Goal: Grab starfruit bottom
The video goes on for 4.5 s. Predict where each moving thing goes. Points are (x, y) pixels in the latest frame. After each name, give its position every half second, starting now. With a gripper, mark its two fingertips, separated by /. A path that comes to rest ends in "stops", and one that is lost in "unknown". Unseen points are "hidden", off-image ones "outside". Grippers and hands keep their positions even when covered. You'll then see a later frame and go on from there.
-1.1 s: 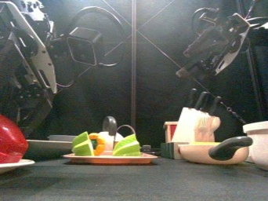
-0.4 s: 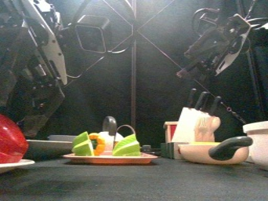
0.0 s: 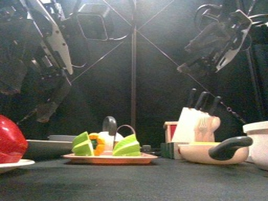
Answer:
left gripper: (11, 92)/(42, 121) (31, 111)/(59, 122) (59, 119)/(79, 122) (71, 134)/(86, 135) (79, 146)/(92, 144) (79, 150)/(92, 148) (77, 152)/(90, 149) (78, 152)/(90, 149) stops
right gripper: (185, 49)/(178, 69) (191, 29)/(182, 50) (192, 20)/(182, 43) (192, 20)/(181, 43) (191, 25)/(181, 47) (190, 27)/(180, 49) (188, 29)/(179, 50) stops

